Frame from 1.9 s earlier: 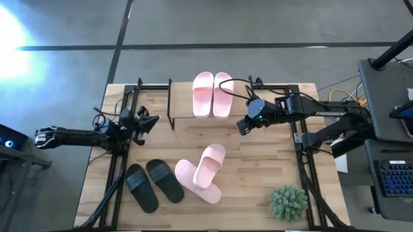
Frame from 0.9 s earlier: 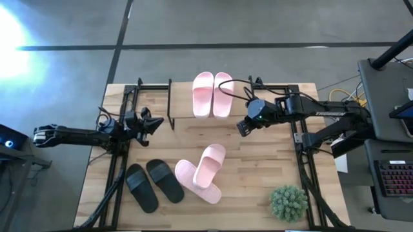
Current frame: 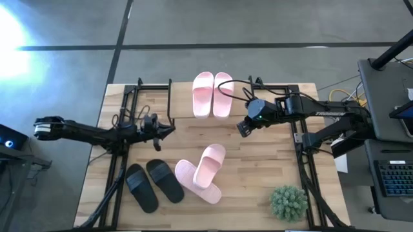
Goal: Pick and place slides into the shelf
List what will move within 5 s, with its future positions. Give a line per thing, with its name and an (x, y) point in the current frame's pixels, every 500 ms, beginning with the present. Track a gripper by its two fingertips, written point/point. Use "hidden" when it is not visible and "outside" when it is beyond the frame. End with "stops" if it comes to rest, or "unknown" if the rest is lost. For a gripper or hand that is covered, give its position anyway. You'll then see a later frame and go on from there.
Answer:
robot's left gripper: (175, 127)/(175, 127) (179, 134)/(179, 134) (177, 137)/(177, 137) (167, 125)/(167, 125) (148, 116)/(148, 116) (146, 115)/(146, 115) (146, 114)/(146, 114) (153, 117)/(153, 117) (155, 118)/(155, 118) (160, 131)/(160, 131) (152, 145)/(152, 145)
robot's right gripper: (242, 123)/(242, 123) (242, 123)/(242, 123) (243, 124)/(243, 124) (244, 124)/(244, 124) (244, 124)/(244, 124) (244, 125)/(244, 124) (244, 125)/(244, 125) (242, 126)/(242, 126) (241, 134)/(241, 134) (231, 141)/(232, 141) (226, 162)/(226, 162)

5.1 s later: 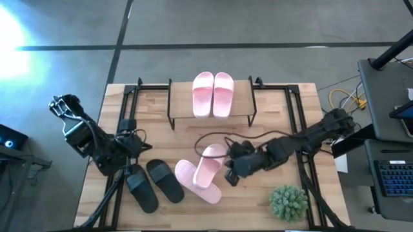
pink slide with ribbed strap: (209, 166) (209, 166) (209, 166) (210, 165) (212, 161) (216, 150) (217, 147) stops
robot's left gripper: (152, 146)/(152, 146) (149, 146)/(149, 146) (146, 139)/(146, 139) (142, 133)/(142, 133) (141, 129)/(141, 129) (140, 127)/(140, 127) (141, 128)/(141, 128) (141, 130)/(141, 130) (149, 142)/(149, 142) (152, 150)/(152, 150) (164, 166)/(164, 166)
robot's right gripper: (225, 165)/(226, 165) (232, 173)/(232, 173) (220, 169)/(226, 162) (215, 160)/(221, 152) (218, 156)/(223, 148) (220, 144)/(221, 142) (228, 133)/(228, 133) (211, 163)/(211, 163) (209, 168)/(213, 164) (212, 179)/(216, 175) (212, 180)/(217, 176)

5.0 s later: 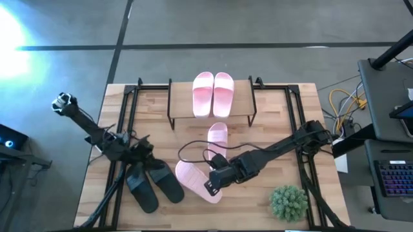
pink slide with ribbed strap: (199, 181) (200, 183) (201, 184) (208, 191) (215, 197) (221, 193) (229, 186) (230, 179) (228, 177) stops
robot's left gripper: (164, 166)/(164, 166) (171, 160)/(171, 160) (179, 164)/(179, 164) (188, 174)/(188, 174) (199, 181)/(199, 181) (219, 191)/(219, 191) (224, 177)/(224, 177) (226, 169)/(226, 169) (207, 174)/(207, 174) (192, 170)/(192, 170) (172, 159)/(172, 159)
robot's right gripper: (212, 180)/(217, 176) (214, 182)/(218, 178) (214, 183)/(218, 179) (219, 188)/(223, 184) (223, 194)/(227, 189) (231, 187)/(235, 182) (252, 169)/(258, 166) (246, 177)/(251, 174) (243, 180)/(248, 177) (235, 182)/(238, 172) (232, 185)/(232, 174)

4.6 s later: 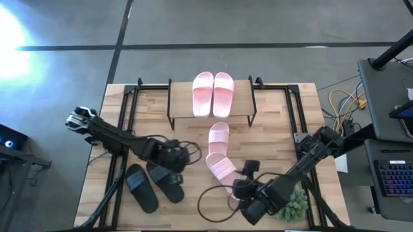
pink slide with ribbed strap: (226, 176) (226, 176) (226, 176) (229, 175) (244, 165) (236, 151) (236, 149) stops
robot's left gripper: (186, 166)/(186, 166) (170, 158)/(170, 158) (168, 156)/(168, 156) (168, 156)/(168, 156) (170, 156)/(170, 156) (172, 156)/(172, 156) (172, 156)/(172, 156) (174, 158)/(174, 158) (178, 163)/(178, 163) (191, 161)/(191, 161) (195, 159)/(195, 159)
robot's right gripper: (234, 183)/(236, 172) (231, 183)/(231, 173) (225, 169)/(226, 160) (228, 165)/(228, 164) (247, 155)/(247, 155) (241, 140)/(241, 140) (239, 139)/(240, 136) (236, 149)/(240, 143) (253, 161)/(254, 161) (247, 167)/(247, 167) (235, 179)/(235, 179)

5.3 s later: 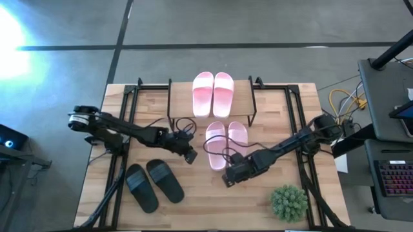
pink slide with ribbed strap: (216, 146) (216, 146) (217, 146) (218, 145) (218, 142) (218, 135) (218, 132) stops
pink slide with ribbed strap: (237, 146) (236, 135) stops
black slide: (142, 188) (142, 188) (142, 188) (142, 188) (142, 188) (142, 188) (142, 188) (142, 188) (142, 188) (142, 188) (154, 183)
black slide: (165, 181) (165, 181) (165, 181) (165, 181) (165, 181) (165, 181) (165, 181) (165, 181) (165, 181) (165, 181) (174, 180)
robot's left gripper: (198, 154)/(198, 154) (202, 156)/(202, 156) (206, 152)/(206, 152) (212, 150)/(212, 150) (208, 155)/(208, 155) (190, 159)/(190, 159) (169, 166)/(169, 166) (148, 178)/(148, 178) (123, 195)/(123, 195) (126, 191)/(126, 191) (143, 182)/(143, 182)
robot's right gripper: (235, 178)/(235, 178) (239, 161)/(239, 161) (234, 170)/(234, 170) (222, 177)/(222, 177) (219, 172)/(219, 172) (218, 152)/(218, 152) (210, 164)/(210, 164) stops

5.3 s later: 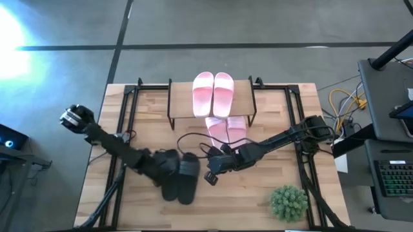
black slide: (170, 175) (175, 175) (179, 174) (183, 171) (184, 165) (186, 160) (186, 159) (186, 159) stops
black slide: (188, 179) (192, 179) (197, 180) (200, 177) (202, 170) (205, 162) (205, 162) (205, 162) (206, 161) (205, 156) (204, 151)
robot's left gripper: (160, 171)/(160, 171) (162, 165)/(162, 165) (161, 183)/(161, 183) (166, 194)/(166, 194) (170, 189)/(170, 189) (180, 171)/(180, 171) (172, 170)/(172, 170) (176, 188)/(176, 188) (182, 196)/(182, 196) (180, 192)/(180, 192) (178, 167)/(178, 167)
robot's right gripper: (208, 166)/(208, 166) (211, 176)/(211, 176) (214, 183)/(214, 183) (207, 185)/(207, 185) (203, 169)/(203, 169) (204, 169)/(204, 169) (205, 165)/(205, 165) (212, 191)/(212, 191) (206, 186)/(206, 186) (207, 176)/(207, 176) (203, 179)/(203, 179)

